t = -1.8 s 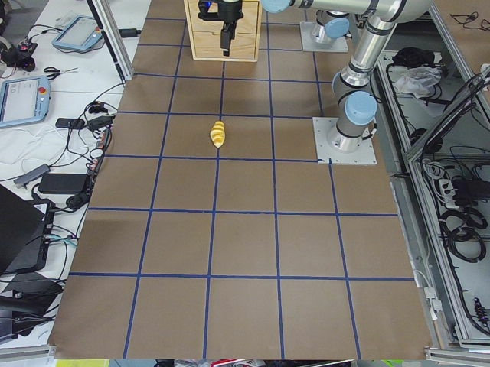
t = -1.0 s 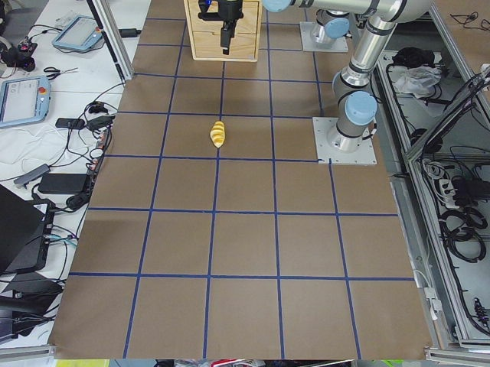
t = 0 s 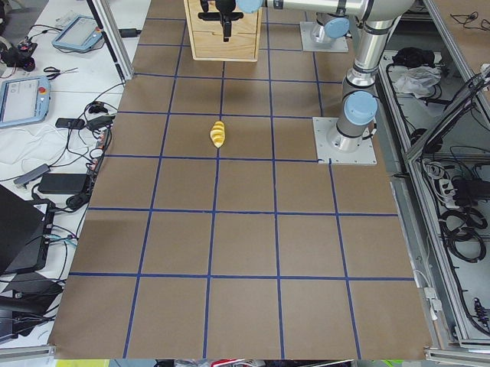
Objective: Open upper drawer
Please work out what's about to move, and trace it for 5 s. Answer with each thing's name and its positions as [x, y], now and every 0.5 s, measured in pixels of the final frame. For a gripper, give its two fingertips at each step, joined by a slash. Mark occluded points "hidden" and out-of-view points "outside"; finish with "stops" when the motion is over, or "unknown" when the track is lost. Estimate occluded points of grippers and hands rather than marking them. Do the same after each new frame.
robot's left gripper: [227, 42]/[224, 25] [222, 38]/[216, 21] [218, 37]/[212, 19] [220, 29]/[214, 10] [223, 26]/[218, 7] [220, 30]/[216, 10] [219, 31]/[216, 12] [221, 35]/[219, 16] [222, 37]/[220, 19] stops

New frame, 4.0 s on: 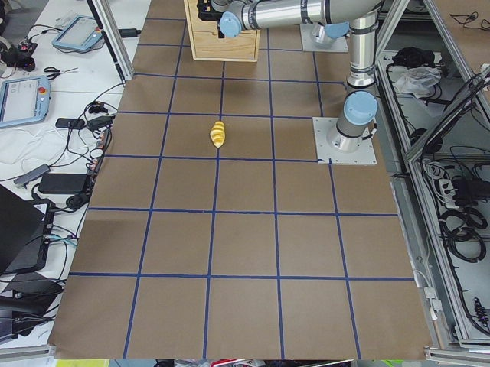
wooden upper drawer with black handle: [223, 16] [223, 17] [222, 18] [222, 20] [222, 22] [222, 24] [222, 25] [222, 27] [221, 29] stops
robot's left gripper: [221, 37]/[220, 18] [221, 38]/[220, 19] [219, 40]/[219, 22] [216, 47]/[215, 29] [213, 50]/[212, 32] [211, 53]/[210, 35] [210, 55]/[209, 36] [211, 58]/[210, 39] [210, 59]/[209, 41] [209, 63]/[208, 44] [207, 64]/[207, 45]

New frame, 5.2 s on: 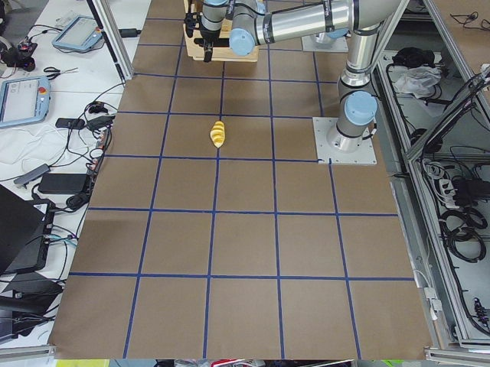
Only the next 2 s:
robot's left gripper: [207, 63]/[207, 44] [211, 57]/[211, 37] [221, 58]/[222, 40] [229, 56]/[230, 39] [234, 56]/[234, 39]

